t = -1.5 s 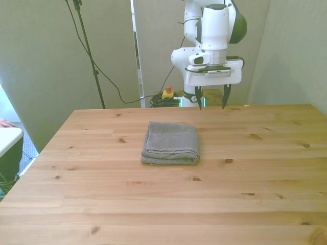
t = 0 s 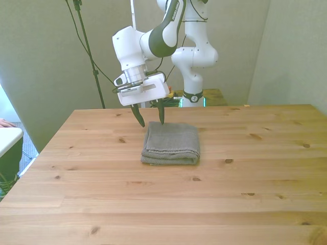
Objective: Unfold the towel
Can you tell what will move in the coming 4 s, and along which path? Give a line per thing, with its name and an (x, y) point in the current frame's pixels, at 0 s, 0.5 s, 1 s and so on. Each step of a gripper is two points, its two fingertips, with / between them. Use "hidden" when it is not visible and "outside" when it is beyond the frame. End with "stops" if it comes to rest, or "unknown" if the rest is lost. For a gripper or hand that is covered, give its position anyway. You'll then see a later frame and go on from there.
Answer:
gray towel: (171, 144) (171, 144) (172, 144) (172, 144) (174, 142) (186, 142) (201, 142) (205, 146) (205, 148)
gripper: (145, 124)/(162, 122) (145, 131)/(163, 128) (150, 131)/(164, 129) (153, 130)/(161, 129) (158, 121)/(159, 120) (203, 106)/(203, 106) (235, 113)/(235, 113) (242, 111)/(243, 109) (233, 122)/(242, 114)

